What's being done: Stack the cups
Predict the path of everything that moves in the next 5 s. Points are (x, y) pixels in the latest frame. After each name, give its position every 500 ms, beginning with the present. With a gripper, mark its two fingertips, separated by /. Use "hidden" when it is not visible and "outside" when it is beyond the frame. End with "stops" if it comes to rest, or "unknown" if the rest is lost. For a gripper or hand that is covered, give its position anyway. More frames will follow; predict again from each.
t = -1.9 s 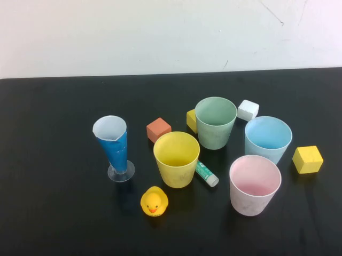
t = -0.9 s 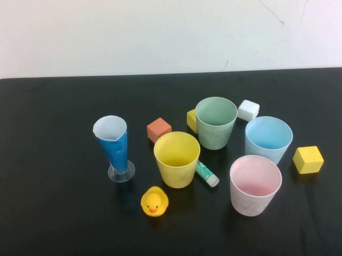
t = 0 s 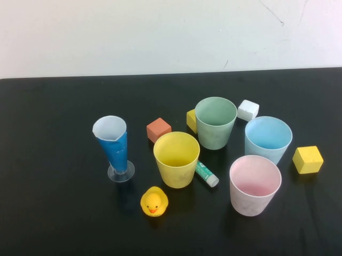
yellow cup: (176, 159) (176, 159) (176, 159) (176, 159) (176, 159) (187, 141) (199, 118) (212, 95) (215, 102) (216, 112) (217, 116)
green and white glue stick: (200, 169) (200, 169) (200, 169) (200, 169) (200, 169) (204, 167) (209, 164) (213, 162) (208, 166) (201, 171) (188, 180)
robot's left gripper: outside (24, 244)/(24, 244) (46, 141)/(46, 141) (132, 127)/(132, 127) (166, 127)/(186, 140) (176, 150)/(179, 152) (182, 67)/(183, 68) (212, 93)/(213, 94) (205, 91)/(220, 96) (185, 74)/(185, 75) (130, 166)/(130, 166)

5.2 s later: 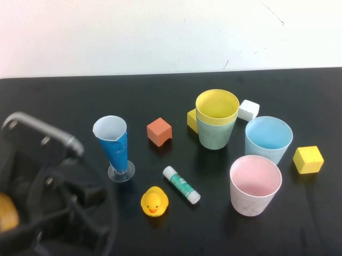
pink cup: (254, 185) (254, 185) (254, 185) (253, 192) (278, 153) (285, 119) (269, 110) (269, 98) (270, 86) (270, 84) (270, 98)
light blue cup: (268, 143) (268, 143) (268, 143) (268, 143) (268, 143) (265, 138) (261, 128) (261, 122) (261, 117) (262, 114) (264, 114)
green and white glue stick: (182, 185) (170, 194) stops
robot's left gripper: (108, 197)/(109, 197) (78, 223)/(79, 223) (78, 225)/(78, 225) (77, 230)/(77, 230) (76, 234)/(76, 234) (78, 225)/(78, 225) stops
robot's right gripper: outside (302, 155)/(302, 155) (276, 169)/(283, 155) (255, 185)/(262, 176) (271, 142)/(272, 141) (290, 113)/(291, 112) (275, 99)/(276, 98) (274, 73)/(275, 71) (284, 70)/(285, 69) (276, 73)/(277, 72) (265, 98)/(280, 84)

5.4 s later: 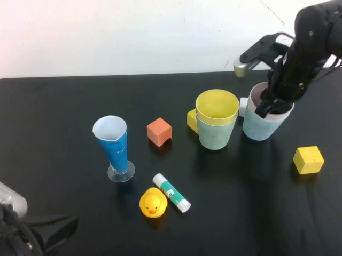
pink cup: (270, 108) (289, 47) (232, 74) (228, 90) (219, 102) stops
light blue cup: (266, 114) (281, 55) (224, 83) (224, 98) (218, 109) stops
robot's left gripper: (77, 227)/(77, 227) (76, 228)/(76, 228) (74, 228)/(74, 228) (72, 235)/(72, 235) (72, 235)/(72, 236) (52, 254)/(52, 254) (44, 235)/(45, 235) stops
robot's right gripper: (268, 118)/(276, 111) (281, 53)/(284, 50) (224, 79)/(226, 77) (224, 89)/(229, 83) (219, 85)/(228, 76) (218, 49)/(221, 45) (271, 61)/(274, 56) (340, 134)/outside (339, 133)/outside outside outside

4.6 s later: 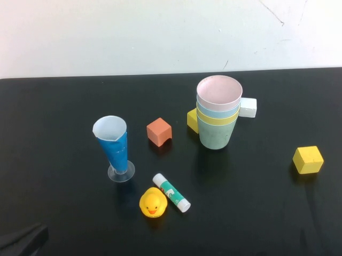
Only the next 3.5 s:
robot's left gripper: (44, 235)/(44, 235) (44, 235)/(44, 235) (45, 235)/(45, 235) (45, 235)/(45, 235) (51, 242)/(51, 242) (10, 252)/(10, 252) outside outside

